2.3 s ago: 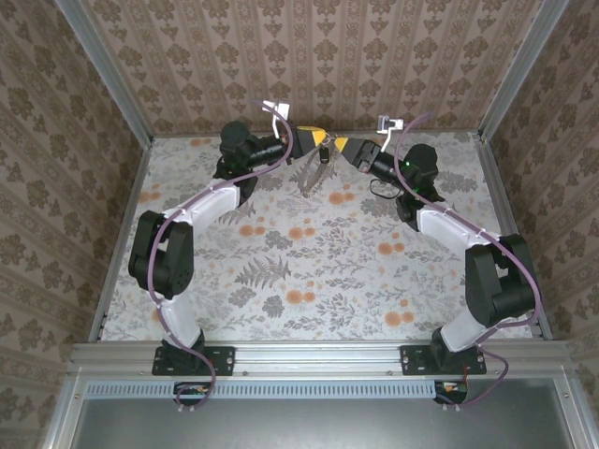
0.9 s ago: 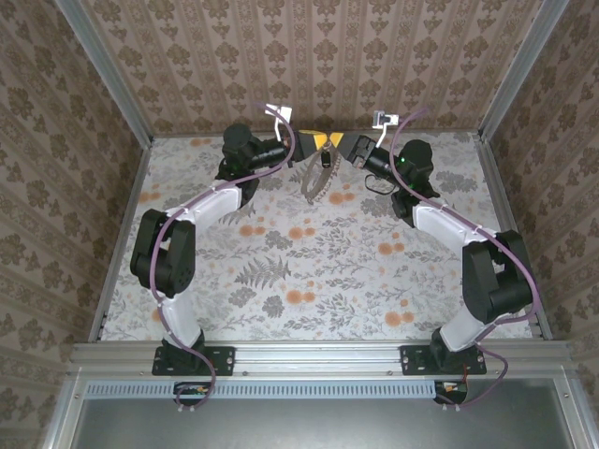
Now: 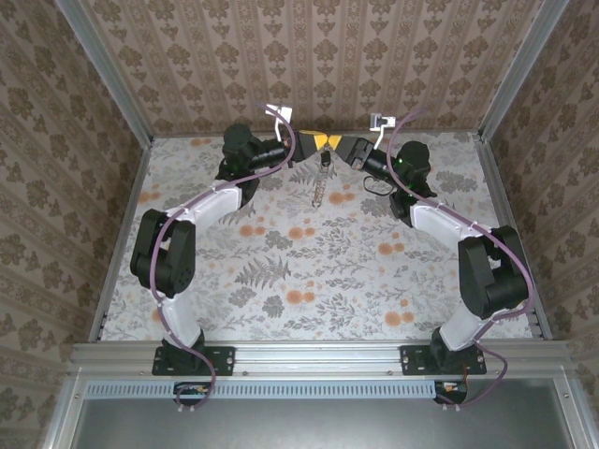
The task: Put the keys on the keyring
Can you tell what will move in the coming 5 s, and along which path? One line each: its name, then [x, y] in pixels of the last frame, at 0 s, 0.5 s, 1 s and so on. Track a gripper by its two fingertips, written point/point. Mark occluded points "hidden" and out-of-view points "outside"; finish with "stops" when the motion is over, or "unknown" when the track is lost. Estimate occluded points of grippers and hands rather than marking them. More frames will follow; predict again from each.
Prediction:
robot's left gripper: [326, 138]/[326, 138] [325, 138]/[325, 138] [304, 130]/[307, 132] [298, 125]/[302, 130] [306, 129]/[307, 134] [308, 133]/[307, 136] [310, 132]/[309, 135] [311, 135]/[310, 137] [314, 135]/[313, 137] stops
robot's right gripper: [330, 139]/[331, 139] [328, 140]/[329, 140] [328, 145]/[328, 145] [329, 137]/[329, 137] [324, 139]/[324, 139] [320, 135]/[320, 135] stops

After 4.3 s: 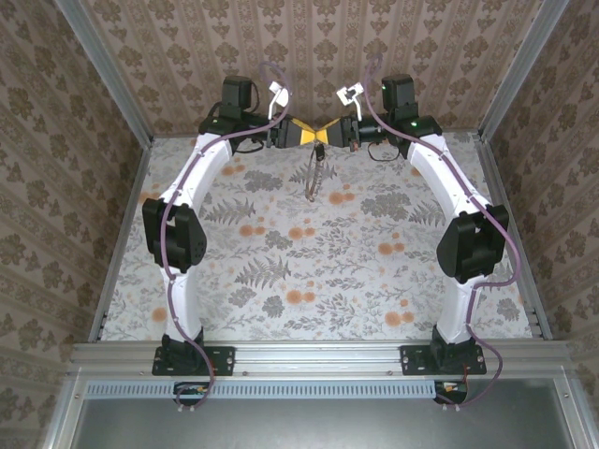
metal plate with keyrings: [314, 171] [315, 172] [315, 173] [320, 170] [324, 161] [324, 156] [322, 156] [322, 155] [318, 152] [305, 147] [311, 139]
key with black tag: [320, 151] [320, 151] [319, 151] [323, 148] [327, 138] [328, 133] [330, 135] [331, 136] [327, 137] [320, 136] [317, 136]
robot's left gripper: [315, 136]/[314, 138] [315, 139]/[314, 140] [316, 140]/[315, 140] [320, 138]/[320, 138] [322, 126]/[322, 126] [323, 120]/[323, 120] [324, 122]/[324, 122] [323, 119]/[323, 119] [321, 118]/[321, 118] stops
robot's right gripper: [318, 135]/[318, 135] [318, 135]/[318, 135] [318, 136]/[318, 135] [320, 135]/[321, 133] [344, 130]/[347, 128] [331, 132]/[334, 127] [328, 132]/[330, 129] [329, 132]/[329, 132] [326, 133]/[326, 133] [317, 131]/[317, 131] [314, 133]/[314, 133]

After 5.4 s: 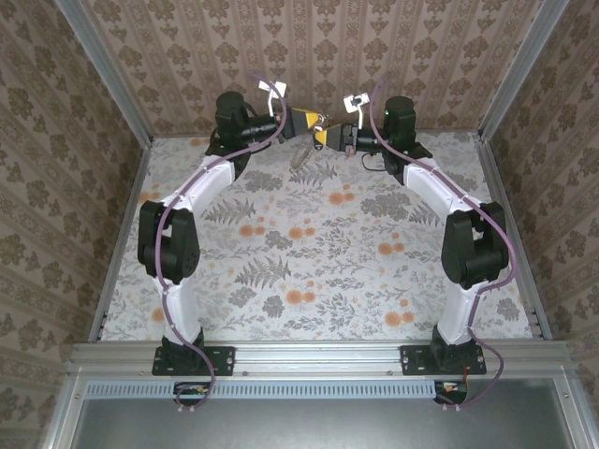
key with black tag: [318, 138] [319, 136] [316, 133] [314, 129] [315, 125] [316, 123] [316, 123] [316, 124] [311, 126] [311, 131] [317, 126]
robot's left gripper: [317, 116]/[317, 116] [315, 113]/[315, 113] [313, 112]/[313, 112] [312, 109]/[312, 109] [310, 106]/[310, 106] [311, 106]/[311, 106] [311, 106]/[311, 106] [310, 106]/[310, 106] [308, 106]/[308, 108] [306, 111]/[308, 114] [292, 103]/[294, 107]
robot's right gripper: [316, 136]/[316, 136] [316, 132]/[316, 132] [313, 134]/[314, 133] [335, 133]/[338, 132] [335, 106]/[337, 106] [321, 104]/[322, 105] [316, 104]/[317, 104] [314, 105]/[314, 105] [310, 106]/[310, 106] [309, 112]/[309, 112] [317, 109]/[317, 109]

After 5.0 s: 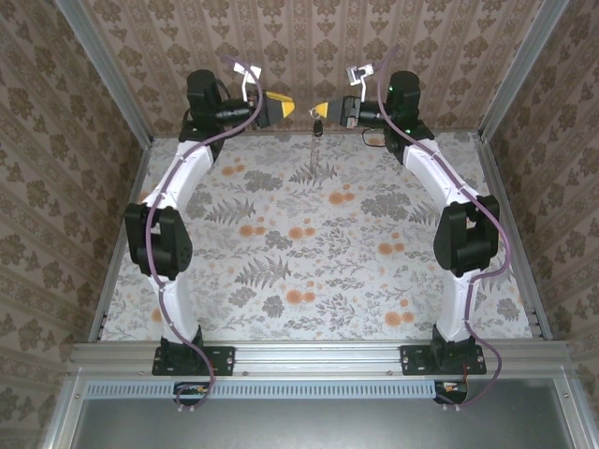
metal plate with keyrings: [314, 152] [318, 152] [319, 155] [319, 159] [318, 162] [320, 164] [320, 164] [320, 164] [320, 167] [321, 168] [325, 167]
key with black tag: [317, 126] [321, 134] [322, 138] [322, 139] [323, 141] [322, 142] [323, 141] [325, 143] stops
robot's left gripper: [292, 103]/[294, 107] [296, 106]/[295, 112] [310, 119]/[308, 123] [312, 119]/[311, 123] [318, 123]/[317, 127] [318, 127]/[317, 128] [318, 128]/[318, 129] [321, 131]/[321, 132] stops
robot's right gripper: [317, 108]/[317, 108] [320, 115]/[320, 115] [320, 123]/[320, 123] [320, 124]/[320, 123] [320, 124]/[320, 123] [320, 124]/[320, 123] [320, 125]/[320, 125] [322, 128]/[322, 127] [322, 129]/[322, 129] [323, 131]/[323, 131] [329, 125]/[330, 123]

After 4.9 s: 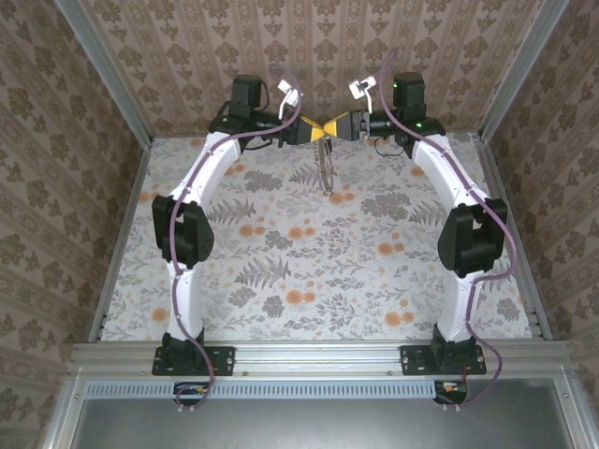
robot's right gripper: [326, 128]/[327, 126] [344, 127]/[347, 125] [337, 138]/[340, 135] [330, 140]/[331, 136] [327, 142]/[327, 141] [324, 144]/[324, 143] [320, 142]/[320, 142] [326, 143]/[326, 143] [330, 143]/[330, 143] [332, 138]/[332, 138] [336, 132]/[336, 132]

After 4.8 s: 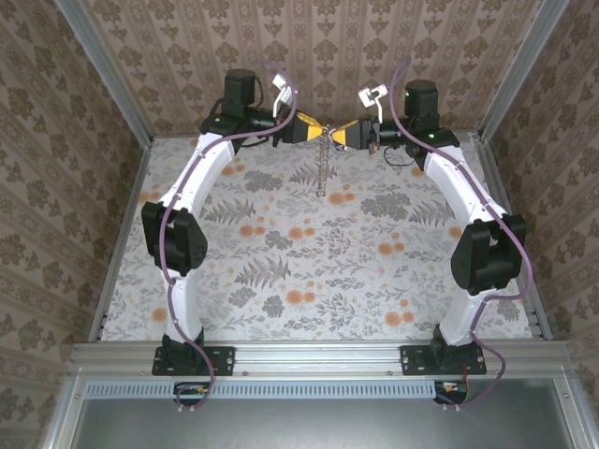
metal plate with keyrings: [324, 166] [322, 164] [321, 163] [324, 159] [321, 163] [314, 174] [306, 185] [304, 199] [305, 208] stops
key with black tag: [337, 140] [338, 135] [338, 131] [337, 131] [332, 146] [326, 170] [320, 195] [317, 218] [309, 234] [305, 238] [305, 238]
robot's left gripper: [321, 131]/[321, 131] [321, 131]/[321, 131] [322, 130]/[322, 130] [311, 127]/[312, 132] [283, 120]/[287, 124] [267, 118]/[273, 122] [272, 134]/[277, 137] [282, 138]/[287, 142] [286, 140]/[291, 144] [280, 139]/[293, 148] [221, 150]/[254, 158]
robot's right gripper: [334, 136]/[334, 135] [336, 128]/[336, 128] [334, 127]/[334, 126] [332, 128]/[333, 128] [328, 123]/[328, 123] [320, 130]/[320, 130] [316, 194]/[317, 194] [313, 217]/[314, 217] [310, 239]/[316, 241] [317, 219]/[331, 219] [378, 169]/[408, 172]

